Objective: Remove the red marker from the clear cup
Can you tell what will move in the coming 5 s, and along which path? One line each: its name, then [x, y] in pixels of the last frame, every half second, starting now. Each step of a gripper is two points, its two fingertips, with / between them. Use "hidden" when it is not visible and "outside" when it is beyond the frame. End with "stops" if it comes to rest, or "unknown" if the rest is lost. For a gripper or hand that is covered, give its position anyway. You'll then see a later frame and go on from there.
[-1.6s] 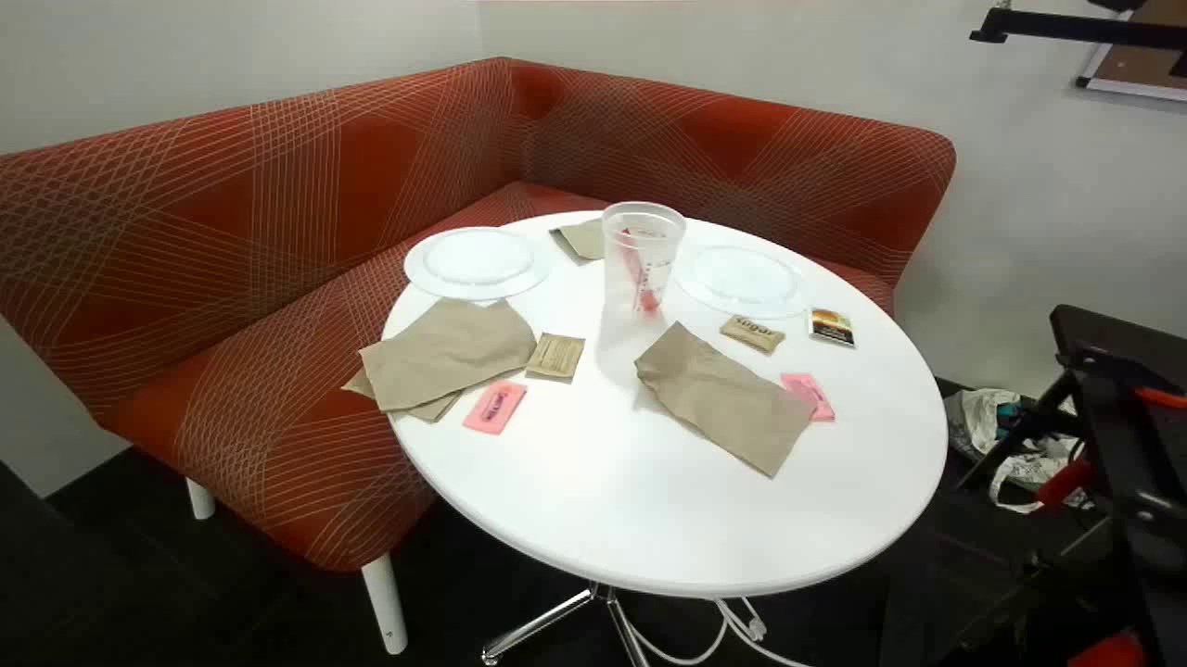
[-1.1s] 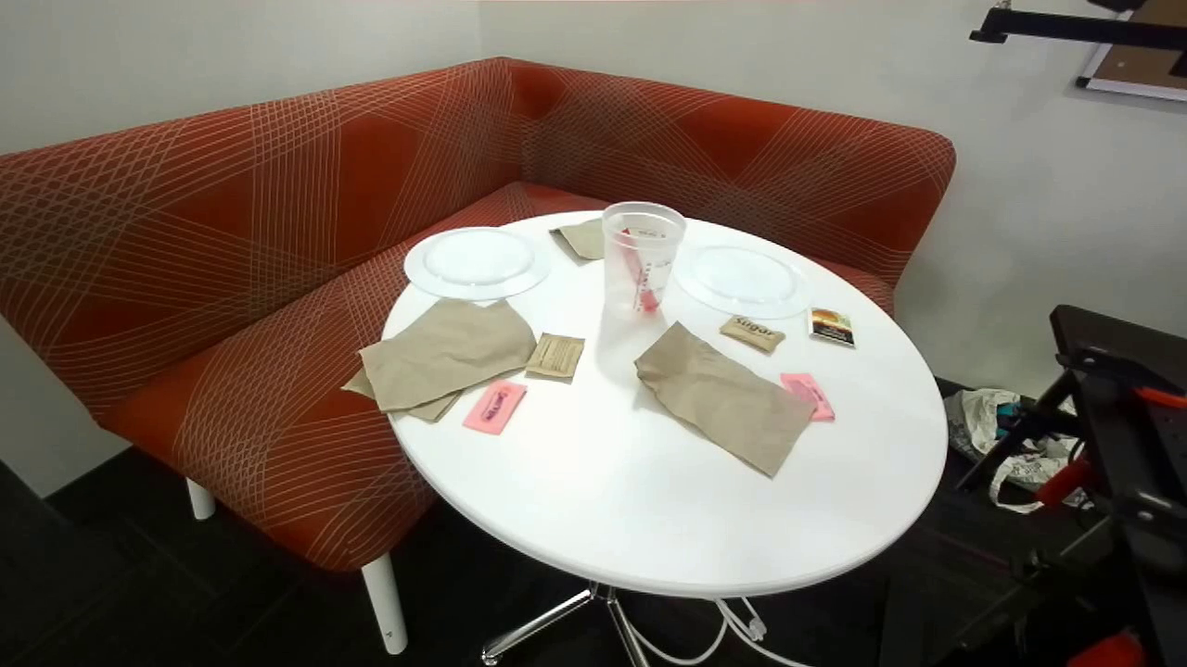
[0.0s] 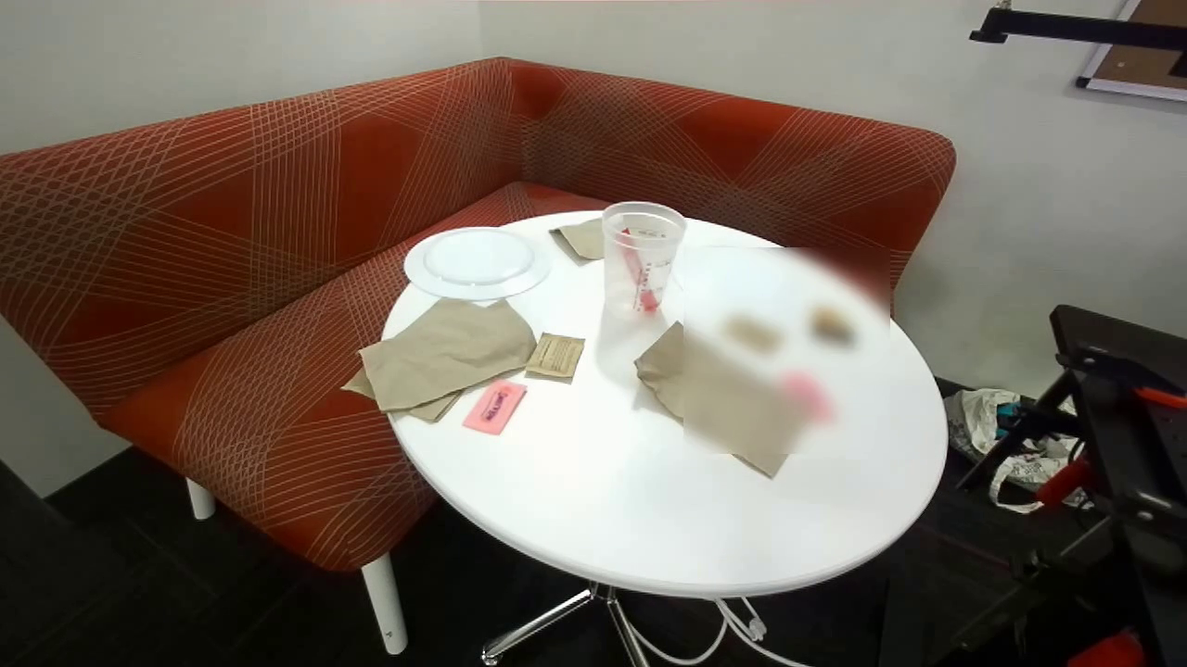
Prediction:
gripper: outside outside/[813, 6] [748, 42]/[722, 60] [709, 91]/[682, 113] [707, 90]/[679, 113] [708, 108]/[681, 133] [703, 137]/[677, 164] [684, 159]/[659, 185] [674, 185]/[654, 205] [665, 202]/[647, 220] [662, 209]/[645, 226]

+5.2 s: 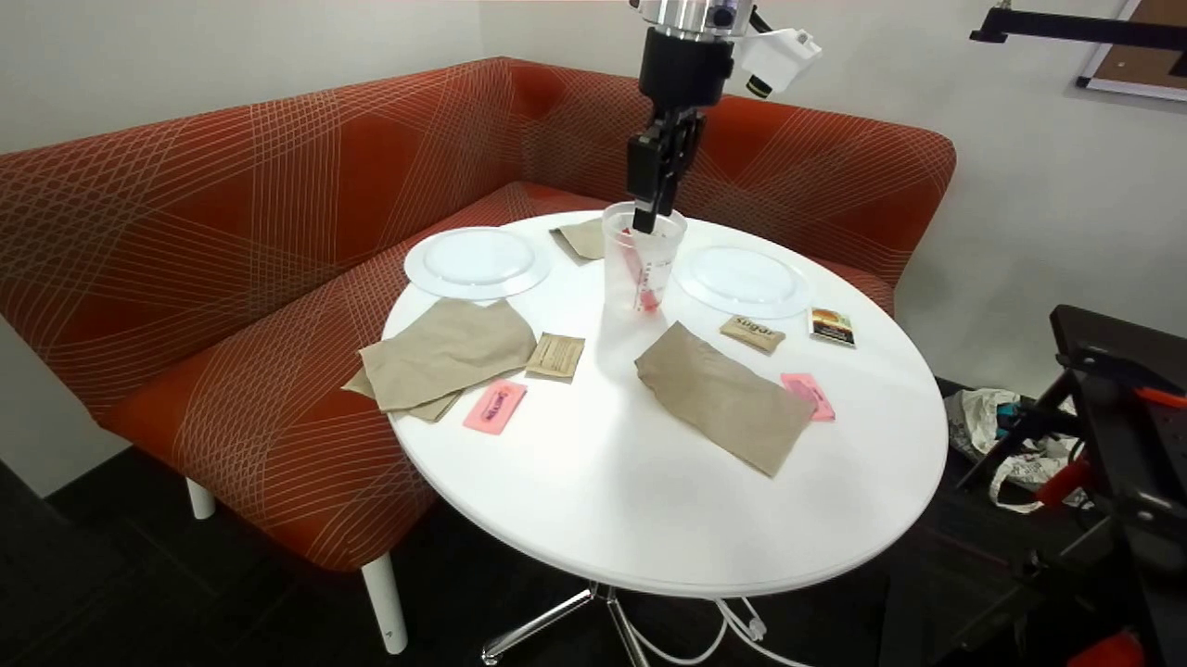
red marker: [636, 269] [636, 269] [636, 269] [636, 269] [635, 269] [627, 266] [630, 239] [653, 191] [678, 145] [692, 144] [717, 213]
gripper: [661, 212]/[644, 228] [654, 216]/[637, 232] [647, 224]/[629, 240] [636, 230]/[618, 246] [625, 242]/[617, 249] [618, 240]/[610, 247] [620, 218]/[611, 224] [647, 171]/[638, 177] [674, 96]/[666, 102] [675, 105]/[672, 114] [704, 187]/[709, 196]

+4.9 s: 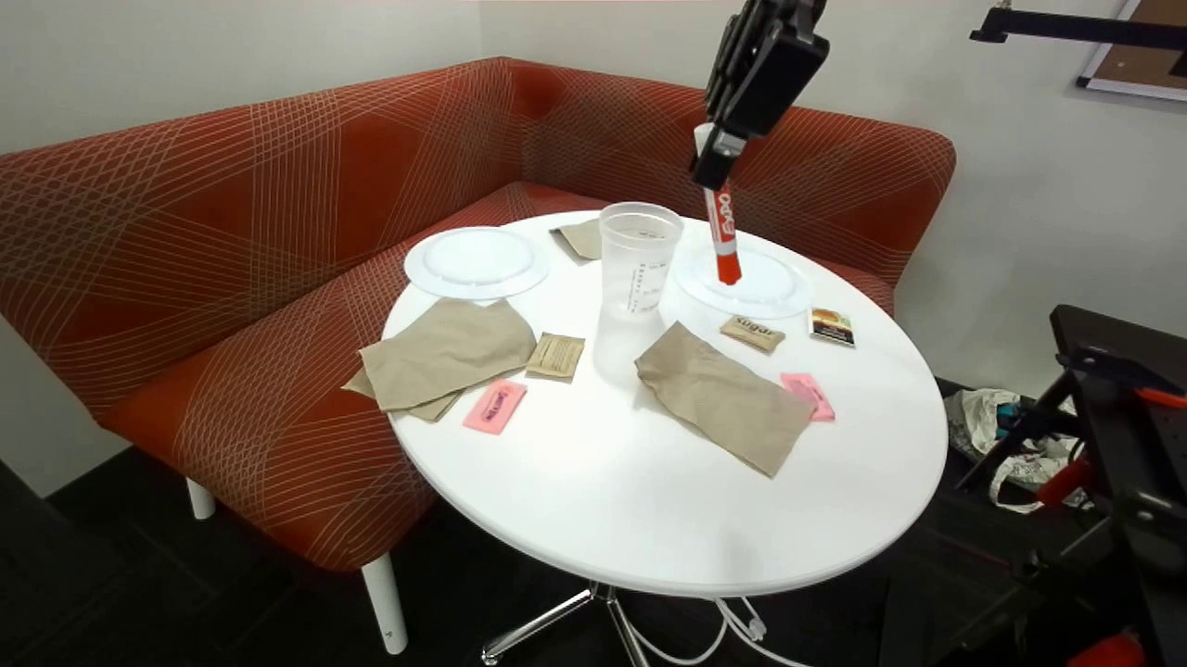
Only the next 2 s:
red marker: [718, 204] [712, 273] [681, 336] [643, 367] [640, 371]
gripper: [700, 176]/[705, 184] [703, 261]/[709, 269] [665, 306]/[666, 314] [642, 289]/[636, 316] [634, 228]/[625, 267]

